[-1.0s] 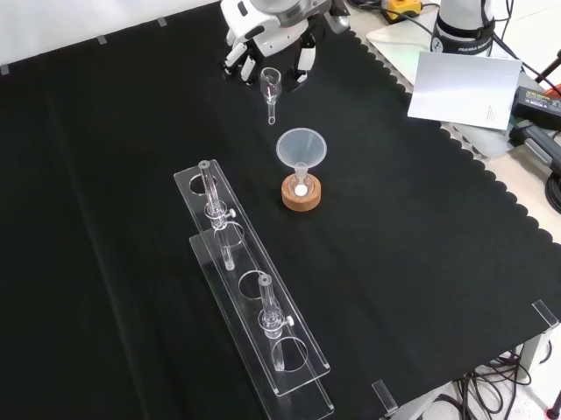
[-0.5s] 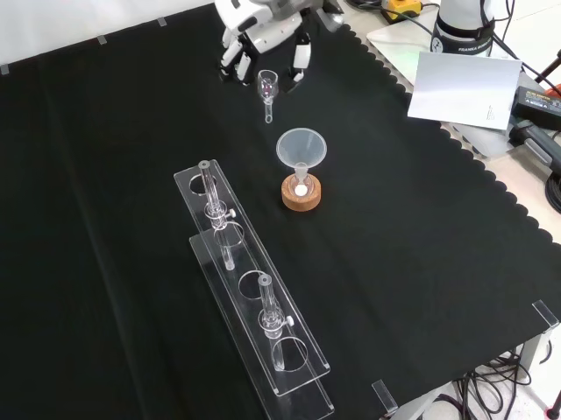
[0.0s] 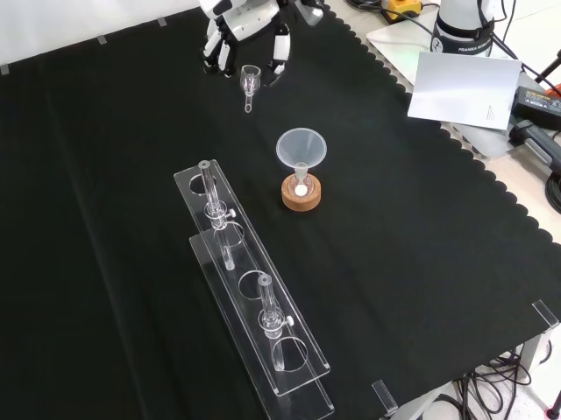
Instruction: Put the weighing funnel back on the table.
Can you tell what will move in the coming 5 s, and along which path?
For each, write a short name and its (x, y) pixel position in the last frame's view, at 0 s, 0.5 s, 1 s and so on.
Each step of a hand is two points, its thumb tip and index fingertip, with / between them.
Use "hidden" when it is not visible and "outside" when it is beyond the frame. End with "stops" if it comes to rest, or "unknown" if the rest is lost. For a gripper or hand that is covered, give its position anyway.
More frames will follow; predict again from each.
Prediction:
glass weighing funnel: (250, 85) (252, 97) (218, 107) (205, 118) (204, 135) (202, 152) (203, 164) (205, 171) (207, 175) stops
white five-fingered robot hand: (267, 81)/(228, 74) (270, 93)/(231, 88) (237, 102)/(197, 98) (223, 114)/(184, 111) (220, 131)/(183, 129) (218, 147)/(181, 148) (218, 159)/(182, 160) (220, 166)/(185, 168) (222, 169)/(186, 172) stops

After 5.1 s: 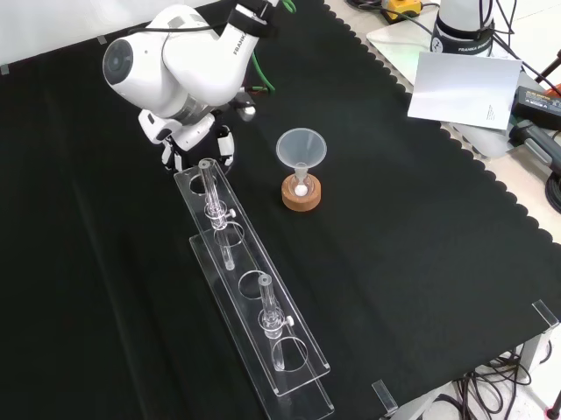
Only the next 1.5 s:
white five-fingered robot hand: (223, 171)/(187, 173) (226, 166)/(178, 172) (233, 160)/(173, 170) (242, 137)/(175, 144)

